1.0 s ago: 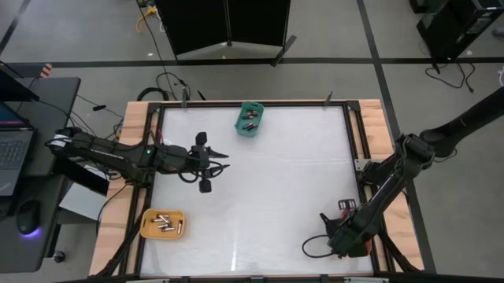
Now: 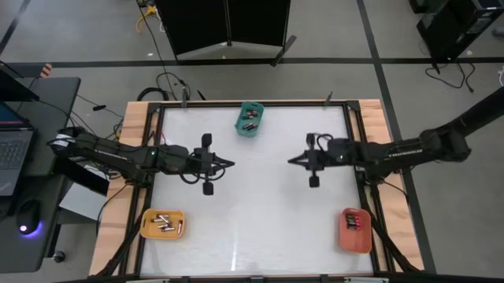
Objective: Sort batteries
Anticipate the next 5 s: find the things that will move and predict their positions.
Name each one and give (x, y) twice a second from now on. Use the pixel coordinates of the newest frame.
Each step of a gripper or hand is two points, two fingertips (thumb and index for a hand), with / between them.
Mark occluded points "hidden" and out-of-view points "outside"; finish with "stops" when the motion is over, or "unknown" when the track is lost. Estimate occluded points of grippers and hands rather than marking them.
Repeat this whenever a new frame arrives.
robot's left gripper: (235, 163)/(235, 163) (237, 164)/(237, 165) (232, 153)/(232, 154) (203, 147)/(203, 147) (190, 149)/(190, 150) (195, 151)/(195, 151) (194, 142)/(194, 143) (195, 144)/(195, 144) stops
robot's right gripper: (288, 164)/(288, 164) (297, 152)/(297, 152) (304, 144)/(304, 144) (305, 143)/(305, 143) (305, 143)/(305, 143) (306, 141)/(306, 141) (308, 137)/(308, 137) (308, 137)/(308, 137) (315, 139)/(315, 139) stops

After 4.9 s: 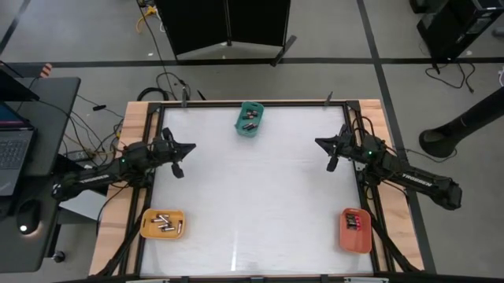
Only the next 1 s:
human hand: outside (28, 269)/(15, 252) (36, 241)/(21, 222)

